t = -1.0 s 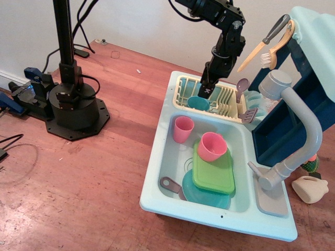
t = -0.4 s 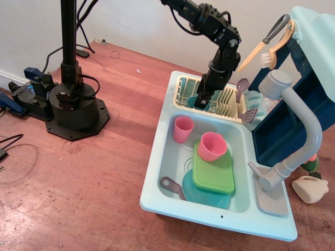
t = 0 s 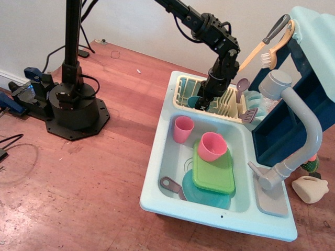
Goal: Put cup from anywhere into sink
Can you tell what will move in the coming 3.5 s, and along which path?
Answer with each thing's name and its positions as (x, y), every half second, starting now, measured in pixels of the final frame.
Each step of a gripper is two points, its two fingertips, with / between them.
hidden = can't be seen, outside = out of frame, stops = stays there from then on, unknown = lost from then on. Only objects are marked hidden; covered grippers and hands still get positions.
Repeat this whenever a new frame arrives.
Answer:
teal cup: (198, 105) (203, 103) (214, 93) (222, 96) (229, 113) (236, 133) (224, 149) (197, 153)
black robot gripper: (199, 111)/(204, 103) (202, 106)/(204, 103) (213, 92)/(215, 88) (221, 95)/(223, 91) (229, 112)/(230, 106) (236, 131)/(237, 125) (224, 147)/(226, 141) (196, 149)/(201, 138)

